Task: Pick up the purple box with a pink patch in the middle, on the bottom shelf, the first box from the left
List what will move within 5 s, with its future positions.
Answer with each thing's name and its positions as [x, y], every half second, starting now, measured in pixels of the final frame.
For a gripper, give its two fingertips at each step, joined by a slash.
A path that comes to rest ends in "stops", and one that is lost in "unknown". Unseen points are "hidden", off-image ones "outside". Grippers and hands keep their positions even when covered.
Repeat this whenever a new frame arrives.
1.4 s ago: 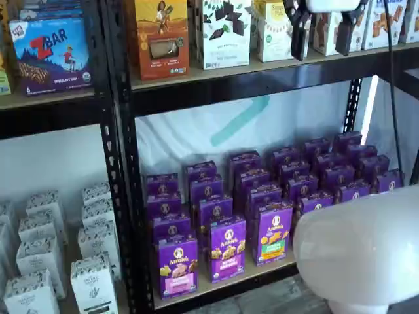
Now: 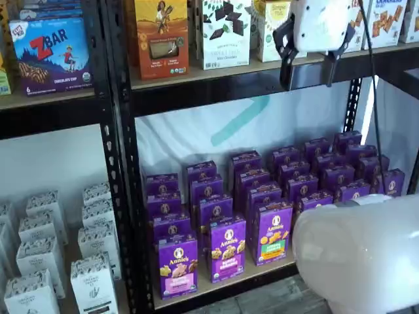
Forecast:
robot gripper with black fingers: [287, 90]/[328, 86] [280, 118]/[319, 112] [274, 145]/[312, 140] [270, 173]/[308, 167] [258, 198]/[293, 193] [247, 214]/[282, 209] [239, 225]/[272, 219] [231, 235]/[263, 229] [226, 244]/[256, 238] [221, 247]/[251, 242] [214, 246]/[243, 240]

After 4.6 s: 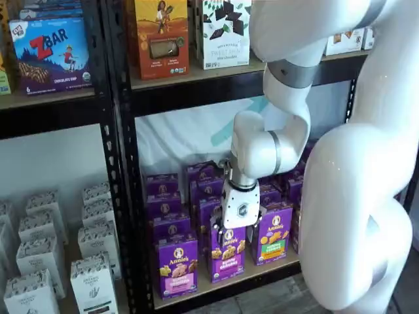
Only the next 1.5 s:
robot gripper with black fingers: [221, 248]/[250, 242] [212, 246]/[241, 240] [203, 243]/[231, 238] [198, 242]/[226, 236]

